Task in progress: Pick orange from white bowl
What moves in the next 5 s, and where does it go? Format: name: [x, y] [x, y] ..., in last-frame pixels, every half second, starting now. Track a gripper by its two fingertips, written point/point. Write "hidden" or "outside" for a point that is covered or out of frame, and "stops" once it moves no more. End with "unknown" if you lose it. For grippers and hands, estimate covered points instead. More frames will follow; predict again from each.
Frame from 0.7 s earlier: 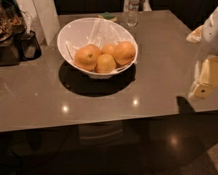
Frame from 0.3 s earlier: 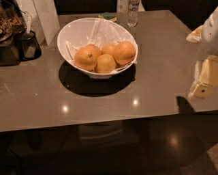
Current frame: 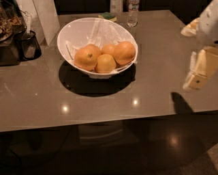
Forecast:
orange: [124, 53] [124, 53] [124, 53] [125, 53] [125, 53] [125, 53] [125, 53] [124, 53] [124, 53] [124, 50] [125, 41]
robot gripper: [186, 89]/[182, 33] [154, 64]/[146, 19] [142, 52]/[133, 9] [136, 49]/[128, 9] [129, 55]/[121, 21] [125, 59]/[118, 31] [123, 61]/[117, 39] [121, 61]/[117, 45] [121, 61]/[117, 45] [121, 58]/[117, 41] [122, 50]/[117, 32]

